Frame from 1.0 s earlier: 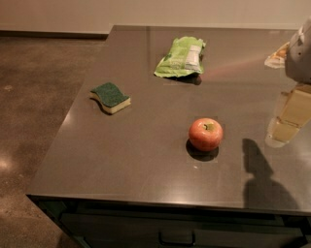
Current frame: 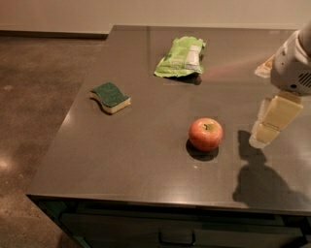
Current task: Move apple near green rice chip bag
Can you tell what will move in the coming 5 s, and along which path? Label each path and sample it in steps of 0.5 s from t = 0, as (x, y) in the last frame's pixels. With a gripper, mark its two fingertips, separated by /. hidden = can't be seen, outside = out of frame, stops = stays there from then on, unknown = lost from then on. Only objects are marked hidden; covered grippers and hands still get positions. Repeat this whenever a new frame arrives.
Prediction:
red apple: (206, 135) (206, 135) (206, 135) (206, 135) (206, 135) (206, 133) (207, 127) (207, 110) (207, 91) (207, 84) (207, 82)
robot gripper: (256, 144)/(257, 73) (241, 152)/(242, 85) (230, 160)/(232, 96) (220, 161)/(221, 100) (209, 161)/(211, 104) (202, 157)/(203, 108) (202, 144)/(200, 113) (201, 125)/(202, 97) (200, 105)/(203, 80) (199, 95)/(203, 73) (199, 92)/(203, 72)

